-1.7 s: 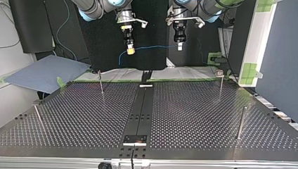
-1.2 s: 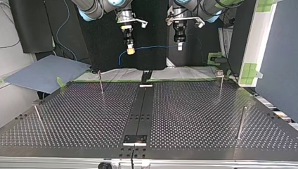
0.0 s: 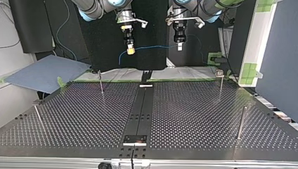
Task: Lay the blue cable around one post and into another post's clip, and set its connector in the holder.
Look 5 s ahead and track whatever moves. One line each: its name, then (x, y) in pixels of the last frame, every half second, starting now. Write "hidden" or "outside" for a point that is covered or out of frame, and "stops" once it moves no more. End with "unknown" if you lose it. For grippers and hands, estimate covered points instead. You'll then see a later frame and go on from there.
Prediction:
blue cable: (167, 47) (168, 46) (172, 41) (173, 40) (172, 46) (173, 57) (181, 67) (191, 76) (201, 85) (211, 93) (214, 101)
robot's left gripper: (179, 49) (181, 48) (181, 46) (182, 46) (186, 51) (191, 64) (204, 74) (224, 90) (248, 99) (266, 111) (281, 124)
robot's right gripper: (131, 51) (134, 50) (145, 43) (142, 40) (138, 48) (138, 59) (133, 68) (137, 75) (151, 80) (159, 87) (164, 95)

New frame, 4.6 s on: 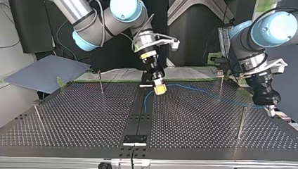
blue cable: (213, 95) (215, 102) (216, 109) (217, 111) (217, 110) (212, 109) (206, 109) (205, 108) (202, 106) (196, 107) (189, 107)
robot's left gripper: (271, 114) (278, 125) (276, 127) (279, 130) (272, 128) (261, 123) (251, 121) (248, 118) (245, 116) (248, 114) (247, 114)
robot's right gripper: (160, 89) (165, 96) (166, 107) (169, 107) (170, 106) (167, 103) (162, 100) (160, 96) (158, 93) (146, 91) (132, 87)

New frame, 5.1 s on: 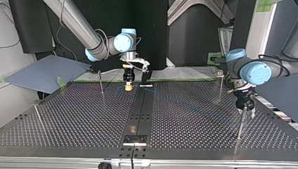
blue cable: (188, 106) (183, 101) (180, 95) (178, 88) (177, 84) (176, 83) (175, 89) (172, 94) (172, 96) (174, 96) (176, 95)
robot's left gripper: (247, 114) (246, 114) (245, 114) (244, 113) (244, 113) (242, 113) (242, 113) (241, 113) (241, 112) stops
robot's right gripper: (129, 86) (120, 80) (114, 67) (108, 53) (103, 40) (95, 43) (84, 53) (68, 64) (66, 66) (74, 64) (79, 64)

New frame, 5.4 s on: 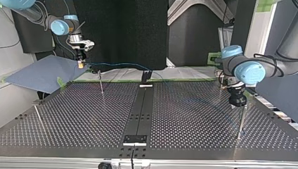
robot's left gripper: (239, 110) (249, 98) (265, 98) (282, 109) outside (297, 120) (267, 105) (254, 88) (252, 81) (262, 79) (263, 79)
robot's right gripper: (83, 65) (88, 65) (88, 65) stops

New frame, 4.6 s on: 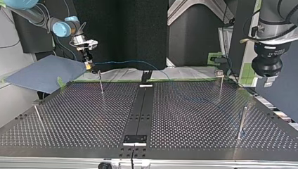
robot's left gripper: (263, 79) (263, 79) (263, 79) (255, 80) (220, 76) (202, 66) (193, 57) (181, 57) (163, 62) (148, 54) (139, 60)

